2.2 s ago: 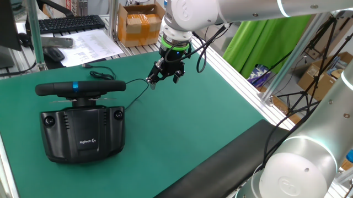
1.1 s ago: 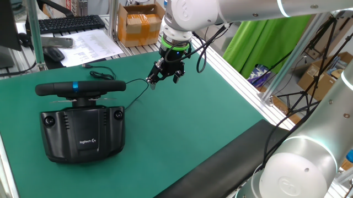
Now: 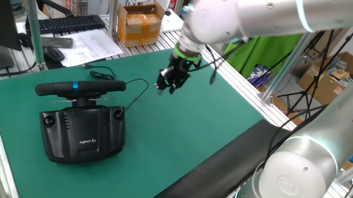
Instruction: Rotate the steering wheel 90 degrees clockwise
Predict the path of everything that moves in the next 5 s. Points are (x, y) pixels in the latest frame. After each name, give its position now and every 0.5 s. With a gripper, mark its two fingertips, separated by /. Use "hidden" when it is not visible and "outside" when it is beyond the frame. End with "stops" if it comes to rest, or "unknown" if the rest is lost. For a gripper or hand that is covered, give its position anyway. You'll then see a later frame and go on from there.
gripper: (157, 94)/(171, 92) (161, 95)/(164, 95) (161, 95)/(161, 95) (160, 95)/(160, 95) (158, 96)/(158, 96) (154, 91)/(154, 91) (144, 86)/(150, 87) (132, 84)/(143, 87) (129, 78)/(139, 81) (128, 78)/(139, 83) (126, 79)/(136, 84)

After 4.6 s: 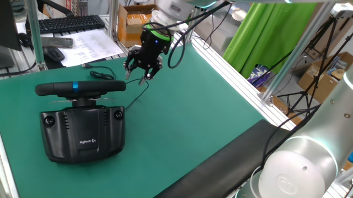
gripper: (127, 79)/(138, 83) (126, 79)/(136, 84) (124, 80)/(134, 86) (124, 81)/(133, 87) (122, 81)/(130, 89) (119, 83)/(127, 91) (120, 83)/(126, 90) (119, 83)/(125, 89) stops

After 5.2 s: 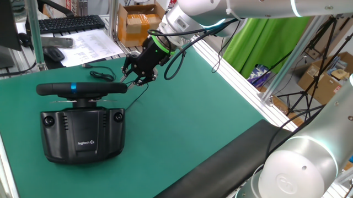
gripper: (122, 83)/(126, 87) (122, 83)/(126, 87) (122, 83)/(126, 87) (120, 84)/(126, 89) (117, 82)/(129, 94) (116, 84)/(128, 96) (115, 85)/(126, 97) (116, 85)/(124, 94) stops

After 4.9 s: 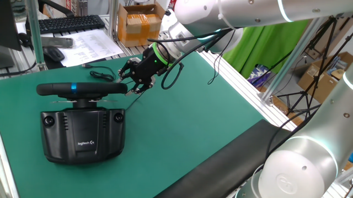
gripper: (117, 85)/(124, 93) (117, 85)/(124, 93) (118, 87)/(126, 95) (129, 84)/(136, 91) (129, 89)/(129, 89) (128, 89)/(128, 89) (127, 87)/(127, 87) (127, 85)/(127, 85) (127, 83)/(127, 83) (128, 84)/(128, 84) (131, 88)/(131, 88)

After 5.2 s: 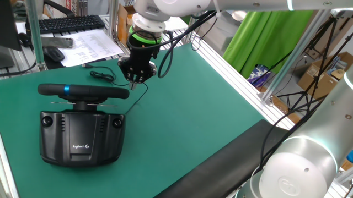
gripper: (131, 88)/(131, 88) (130, 90)/(131, 90) (130, 91)/(134, 92) (129, 91)/(133, 92) (129, 91)/(133, 92) (129, 91)/(133, 92) (119, 76)/(138, 84) (119, 76)/(138, 89) (118, 79)/(135, 94) (117, 84)/(130, 96) (117, 85)/(130, 97)

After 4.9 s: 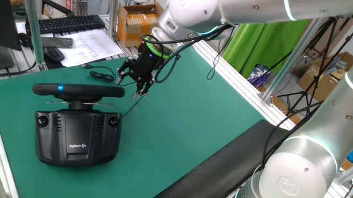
gripper: (117, 85)/(130, 97) (118, 87)/(128, 95) (121, 89)/(126, 94) (121, 89)/(126, 93) (121, 91)/(125, 93) (116, 91)/(126, 99) (114, 93)/(125, 105) (114, 94)/(123, 105) (115, 95)/(121, 105) (113, 95)/(119, 105) (112, 95)/(118, 105)

